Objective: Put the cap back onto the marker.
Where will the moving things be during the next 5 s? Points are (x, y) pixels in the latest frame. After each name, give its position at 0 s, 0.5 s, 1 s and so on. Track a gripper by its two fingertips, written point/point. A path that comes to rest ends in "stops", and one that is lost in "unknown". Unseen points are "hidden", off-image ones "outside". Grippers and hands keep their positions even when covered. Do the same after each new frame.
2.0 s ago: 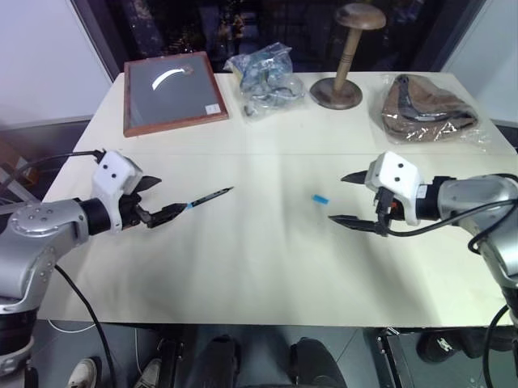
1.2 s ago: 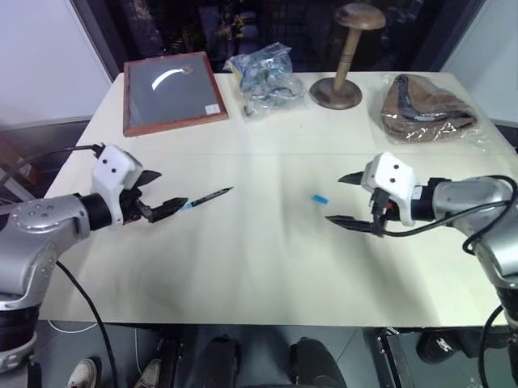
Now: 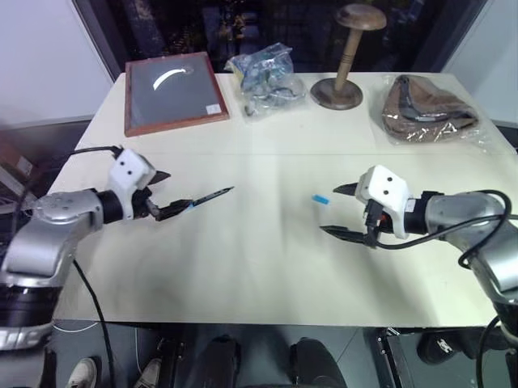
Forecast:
black marker: (206, 200) (206, 200) (206, 200) (203, 198) (206, 196) (214, 193) (209, 194) (208, 193) (221, 193) (231, 198) (235, 203)
blue marker cap: (321, 199) (321, 199) (321, 199) (318, 199) (316, 199) (315, 198) (315, 198) (316, 197) (316, 191) (305, 196) (296, 202)
left gripper: (171, 175)/(194, 200) (195, 180)/(210, 204) (204, 182)/(215, 206) (206, 193)/(209, 198) (209, 192)/(212, 198) (218, 189)/(220, 196) (213, 190)/(216, 197) (211, 189)/(215, 196) (225, 188)/(227, 195) (235, 195)/(237, 201) (239, 200)/(239, 206)
right gripper: (333, 191)/(320, 227) (335, 191)/(314, 225) (344, 196)/(317, 228) (344, 195)/(317, 227) (338, 188)/(316, 218) (330, 188)/(313, 211) (323, 188)/(309, 209) (315, 194)/(312, 200) (315, 188)/(312, 194) (304, 193)/(303, 200) (295, 199)/(294, 205)

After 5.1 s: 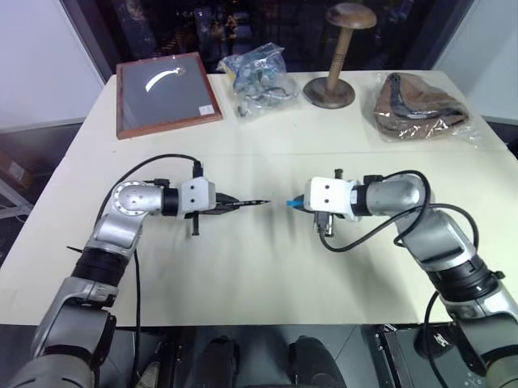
blue marker cap: (295, 203) (287, 202) (282, 202) (280, 203) (278, 205) (277, 206) (274, 206) (272, 204) (271, 201) (271, 205) (253, 195)
left gripper: (240, 200)/(240, 207) (242, 201)/(243, 207) (243, 201)/(244, 208) (245, 201)/(245, 208) (249, 202)/(249, 209) (249, 202)/(249, 209) (246, 203)/(246, 210) (244, 203)/(244, 209) (244, 200)/(244, 206) (244, 205)/(245, 211) (229, 203)/(230, 209)
right gripper: (294, 200)/(292, 206) (286, 198)/(284, 205) (281, 199)/(279, 206) (280, 200)/(278, 207) (277, 201)/(276, 209) (276, 202)/(275, 209) (273, 202)/(271, 209) (271, 200)/(269, 208) (270, 197)/(269, 205) (266, 197)/(266, 217) (273, 181)/(271, 223)

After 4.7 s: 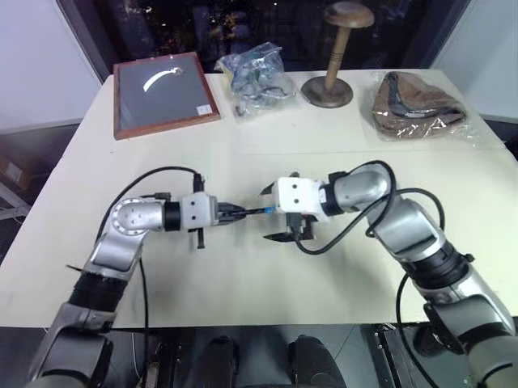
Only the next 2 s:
black marker: (241, 213) (217, 201) (191, 223) (180, 233) (179, 236)
blue marker cap: (272, 209) (240, 185) (205, 204) (190, 213) (189, 215)
left gripper: (246, 209)/(247, 216) (217, 198)/(219, 205) (189, 224)/(194, 227) (169, 232)/(190, 237) (156, 230)/(197, 238)
right gripper: (259, 194)/(263, 237) (282, 173)/(276, 213) (292, 193)/(284, 231) (297, 203)/(287, 241) (297, 207)/(288, 245)

